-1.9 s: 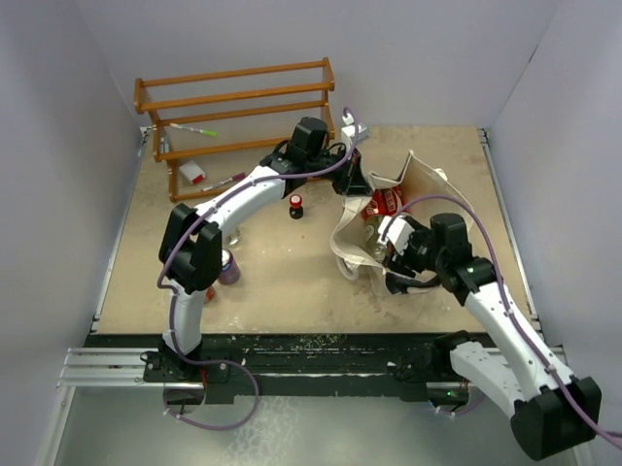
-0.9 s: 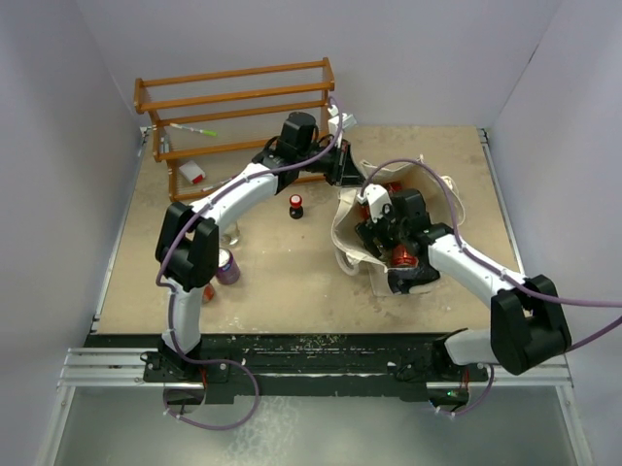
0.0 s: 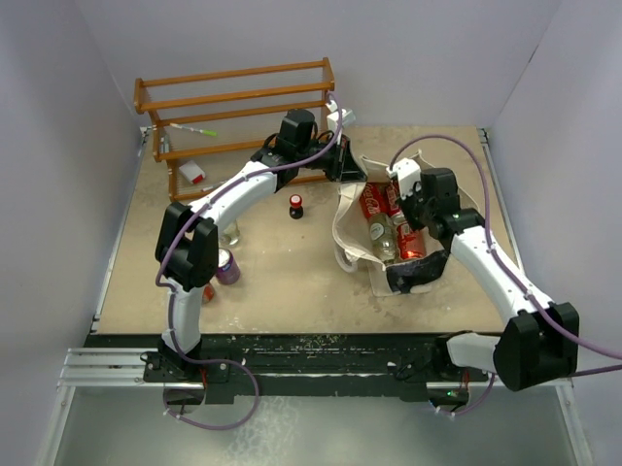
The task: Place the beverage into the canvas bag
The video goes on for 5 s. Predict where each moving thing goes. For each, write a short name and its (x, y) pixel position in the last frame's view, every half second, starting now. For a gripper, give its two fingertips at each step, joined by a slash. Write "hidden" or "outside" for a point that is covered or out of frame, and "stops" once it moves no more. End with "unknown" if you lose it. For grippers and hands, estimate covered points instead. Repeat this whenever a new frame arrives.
clear glass bottle: (382, 238) (382, 238) hidden hidden hidden (394, 221) (396, 209) (397, 174) (382, 98) (365, 94) (356, 99)
red cola can: (409, 240) (410, 241) (409, 240) (409, 238) (409, 235) (408, 235) (400, 238) (391, 237) stops
left gripper: (365, 178)/(363, 182) (365, 179)/(363, 183) (361, 174)/(358, 178) (358, 171)/(355, 175) (358, 170)/(355, 173) (360, 171)/(357, 175) (362, 170)/(359, 175) (366, 161)/(363, 170) (337, 126)/(343, 150) (339, 128)/(347, 150) (337, 131)/(345, 147)
right gripper: (399, 203)/(413, 228) (379, 203)/(395, 231) (365, 217)/(383, 238) (357, 223)/(378, 242) (364, 216)/(384, 238) (375, 204)/(392, 231) (380, 188)/(394, 219) (386, 152)/(394, 181) (376, 93)/(392, 114) (358, 87)/(378, 105) (350, 90)/(373, 109)

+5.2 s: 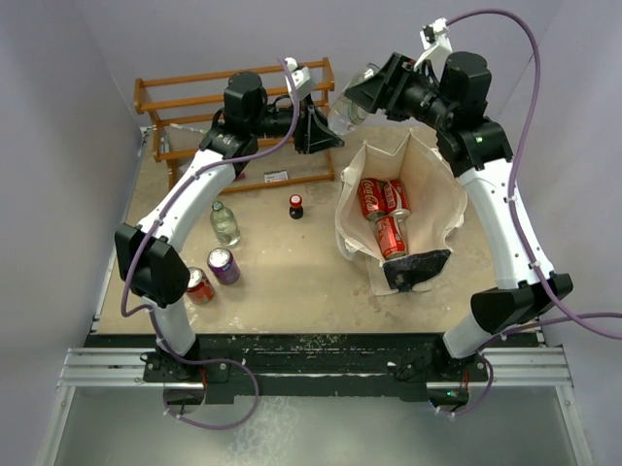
clear glass bottle: (352, 101) (345, 109) (343, 113) (344, 113) (346, 114) (327, 134) (307, 154) (289, 187) (289, 219) (288, 251) (287, 259)
left gripper: (335, 133)/(344, 145) (326, 139)/(333, 149) (320, 137)/(326, 147) (316, 131)/(323, 140) (313, 124)/(319, 134) (295, 140)/(301, 151) (277, 157)/(282, 168) (263, 184)/(270, 193) (271, 214)/(282, 216) (278, 243)/(293, 238) (279, 251)/(298, 246)
right gripper: (346, 92)/(370, 112) (340, 101)/(365, 121) (337, 113)/(364, 132) (337, 128)/(364, 144) (336, 142)/(364, 156) (343, 143)/(369, 158) (349, 143)/(374, 159) (358, 146)/(381, 164) (369, 155)/(390, 175) (379, 165)/(399, 187) (382, 172)/(402, 194)

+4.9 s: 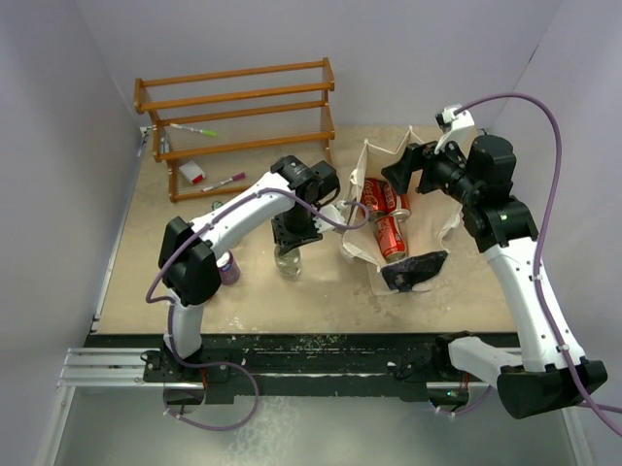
red cola can: (397, 198) (397, 198) (397, 198) (397, 198) (396, 198) (395, 198) (395, 198) hidden hidden (405, 192) (401, 181)
left gripper: (279, 249)/(294, 245) (277, 263)/(322, 251) (282, 258)/(326, 241) (293, 217)/(328, 186) (318, 201)/(339, 181) (342, 185)/(351, 177) (364, 170)/(362, 174) (365, 170)/(362, 174) (366, 170)/(363, 173) (367, 168)/(364, 172) (368, 162)/(364, 168)
right gripper: (382, 172)/(401, 194) (383, 174)/(402, 195) (390, 180)/(404, 202) (394, 182)/(401, 213) (388, 184)/(398, 213) (382, 186)/(394, 212) (377, 187)/(391, 212) (379, 188)/(392, 212) (382, 187)/(394, 212) (387, 180)/(397, 210) (392, 180)/(401, 212)

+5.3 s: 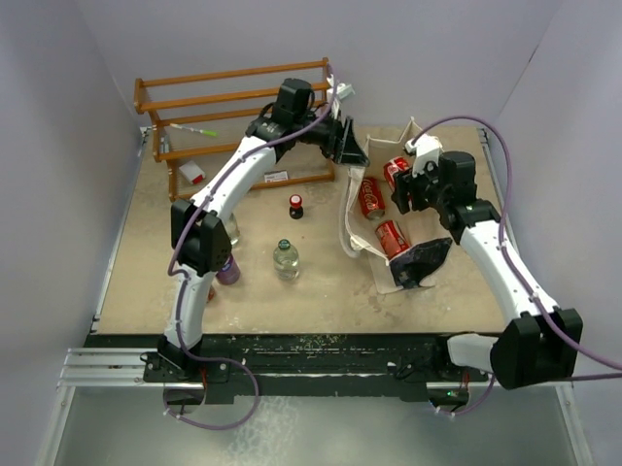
red cola can: (398, 176) (411, 160) (410, 156) (412, 161) (412, 164) (408, 168) (400, 177) (404, 203) (399, 211) (399, 215) (400, 219)
left gripper: (368, 159)/(364, 166) (366, 130)/(363, 136) (400, 140)/(404, 151) (405, 145)/(409, 156) (408, 151)/(413, 163) (404, 153)/(409, 169) (402, 161)/(401, 182) (410, 192)/(400, 210) (404, 203)/(391, 219) (405, 207)/(391, 224) (404, 213)/(390, 231)
right gripper: (395, 180)/(403, 213) (405, 179)/(413, 209) (398, 179)/(412, 208) (397, 182)/(413, 213) (397, 186)/(413, 218) (409, 193)/(421, 225) (429, 193)/(434, 228) (441, 180)/(439, 218) (442, 179)/(439, 217) (439, 183)/(437, 221) (437, 186)/(435, 225)

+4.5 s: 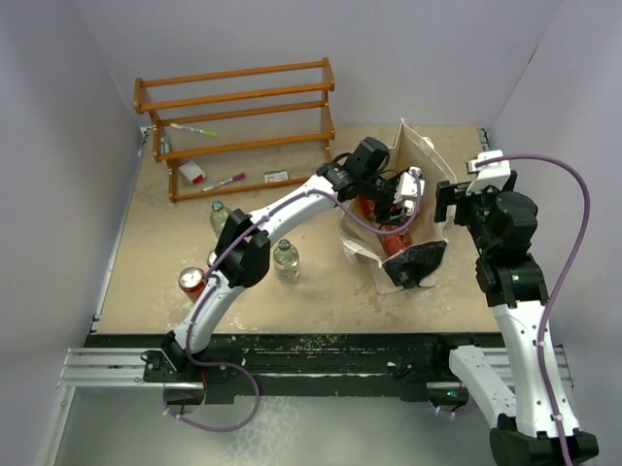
red cola can: (399, 216) (400, 219) (397, 214) (399, 203) (403, 194) (406, 191) (397, 197) (397, 201) (400, 203) stops
left gripper: (405, 208)/(391, 224) (404, 214)/(390, 231) (402, 206)/(387, 224) (404, 196)/(389, 213) (408, 186)/(392, 203) (410, 185)/(394, 201) (404, 195)/(384, 207) (405, 198)/(387, 211) stops
right gripper: (438, 183)/(436, 221) (436, 186)/(435, 225) (429, 185)/(432, 225) (426, 181)/(430, 222) (425, 177)/(429, 217) (426, 178)/(429, 218) (424, 186)/(428, 226) stops

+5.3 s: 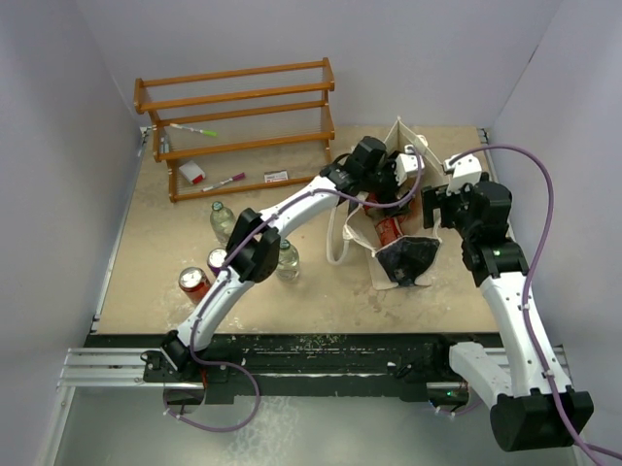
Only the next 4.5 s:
left gripper: (410, 202)/(390, 215) (384, 159)/(377, 180) (359, 116)/(364, 145) (355, 134)/(357, 152) (353, 157)/(350, 162) stops
right gripper: (423, 188)/(427, 227) (406, 175)/(411, 212) (389, 162)/(395, 197) (375, 162)/(383, 196) (362, 163)/(370, 196) (363, 172)/(370, 205) (365, 182)/(370, 214) (361, 184)/(365, 217) (358, 182)/(360, 215) (355, 181)/(355, 214)

